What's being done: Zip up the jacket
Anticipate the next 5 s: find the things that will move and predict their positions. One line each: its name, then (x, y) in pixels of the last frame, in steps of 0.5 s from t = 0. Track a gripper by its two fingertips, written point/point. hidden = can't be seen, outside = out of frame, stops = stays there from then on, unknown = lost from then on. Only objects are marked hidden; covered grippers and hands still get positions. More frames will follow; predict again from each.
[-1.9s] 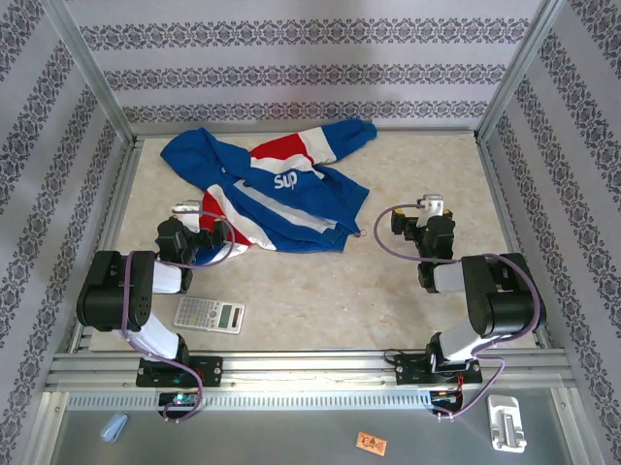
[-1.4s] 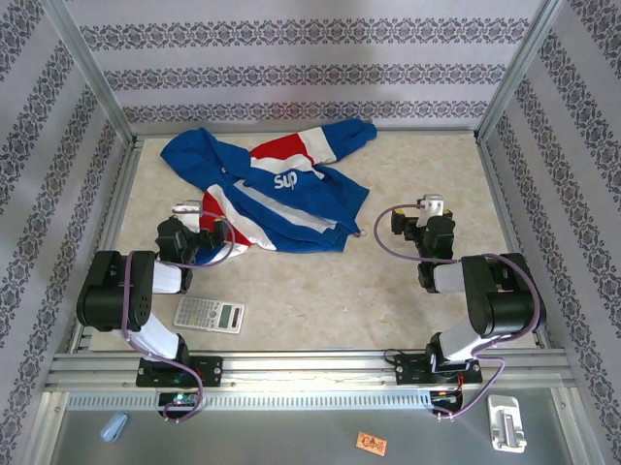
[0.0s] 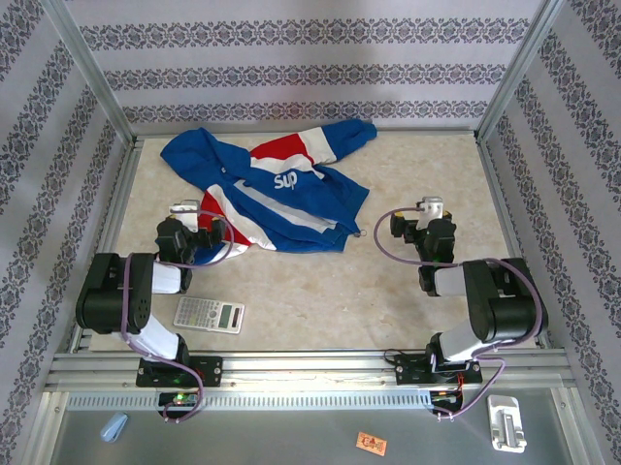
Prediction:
blue, red and white hooded jacket: (270, 194) (270, 194) (270, 194) (277, 197) (297, 208) (312, 214) stops
robot's left gripper: (186, 215)/(218, 217) (187, 197)/(211, 195) (202, 232)/(220, 224) (243, 232)/(251, 228) (268, 215)/(272, 214) (275, 208)/(283, 206) (257, 262)/(271, 260) (260, 278)/(272, 275) (264, 301)/(276, 299) (275, 295)/(275, 295) (280, 287)/(281, 287)
robot's right gripper: (400, 211)/(433, 211) (365, 190)/(396, 180) (324, 178)/(333, 175) (326, 209)/(328, 209) (325, 250)/(326, 250) (333, 256)/(341, 255) (333, 268)/(342, 266) (331, 265)/(341, 264) (300, 280)/(309, 279) (298, 283)/(300, 283) (294, 282)/(302, 282)

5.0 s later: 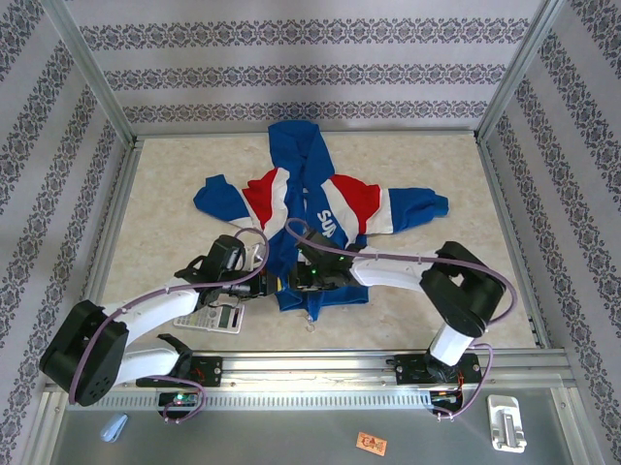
robot's left gripper: (280, 287)/(281, 287) (282, 287)/(283, 287) (281, 290)/(282, 290) (281, 292)/(281, 291) (272, 290)/(282, 287) (280, 291)/(282, 291) (284, 289)/(284, 289) (283, 288)/(286, 286) (276, 267)/(279, 265) (277, 273)/(280, 271) (284, 277)/(287, 275)
robot's right gripper: (294, 282)/(302, 282) (289, 268)/(301, 270) (278, 272)/(290, 276) (282, 268)/(282, 268) (287, 271)/(287, 271) (287, 271)/(287, 271) (283, 273)/(292, 275) (286, 274)/(286, 274) (290, 263)/(290, 263) stops

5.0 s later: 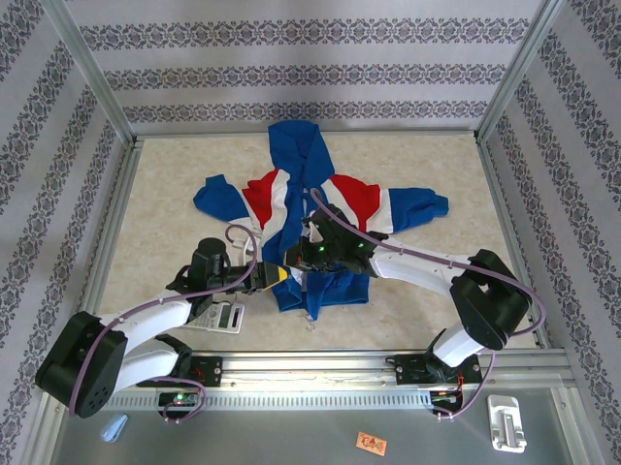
robot's left gripper: (284, 277)/(287, 275) (287, 278)/(288, 277) (286, 277)/(286, 277) (278, 281)/(278, 281) (276, 282)/(276, 282) (275, 284)/(275, 284) (274, 284)/(275, 283) (276, 271)/(276, 270) (278, 254)/(278, 254) (283, 254)/(283, 254) (286, 260)/(286, 260)
robot's right gripper: (285, 263)/(285, 263) (285, 264)/(285, 264) (288, 262)/(296, 266) (314, 288)/(326, 290) (312, 303)/(322, 304) (311, 310)/(321, 310) (314, 311)/(314, 311) (309, 293)/(309, 293) (307, 265)/(307, 265) (302, 261)/(302, 261) (301, 261)/(301, 261)

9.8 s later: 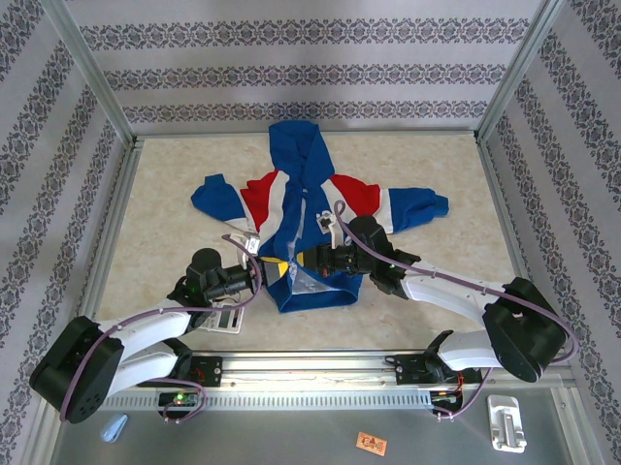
robot's left gripper: (286, 265)/(286, 265) (288, 267)/(288, 267) (290, 271)/(291, 271) (293, 278)/(293, 278) (280, 280)/(290, 286) (281, 276)/(292, 275) (286, 274)/(289, 273) (284, 277)/(285, 277) (284, 282)/(284, 282) stops
robot's right gripper: (298, 257)/(299, 257) (300, 257)/(300, 257) (302, 258)/(302, 258) (304, 259)/(304, 259) (305, 257)/(305, 257) (299, 263)/(299, 263) (296, 263)/(296, 263) (294, 265)/(294, 265) (290, 266)/(297, 269) (297, 270)/(305, 268) (294, 290)/(302, 286)

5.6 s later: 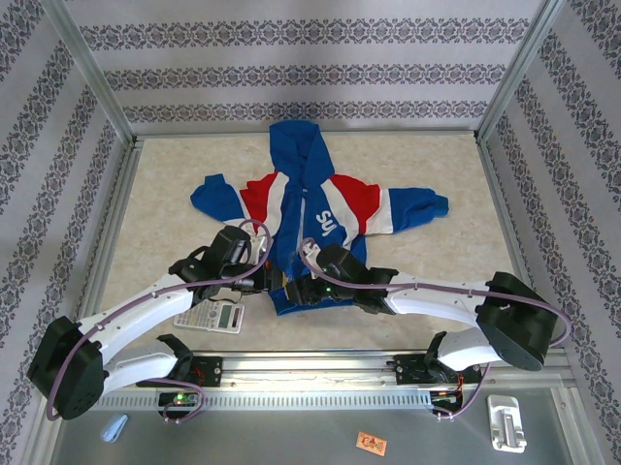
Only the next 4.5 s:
robot's left gripper: (285, 282)/(285, 282) (284, 283)/(284, 283) (284, 284)/(285, 284) (285, 285)/(285, 285) (278, 294)/(283, 293) (271, 291)/(281, 289) (282, 289)/(283, 289) (281, 290)/(281, 290) stops

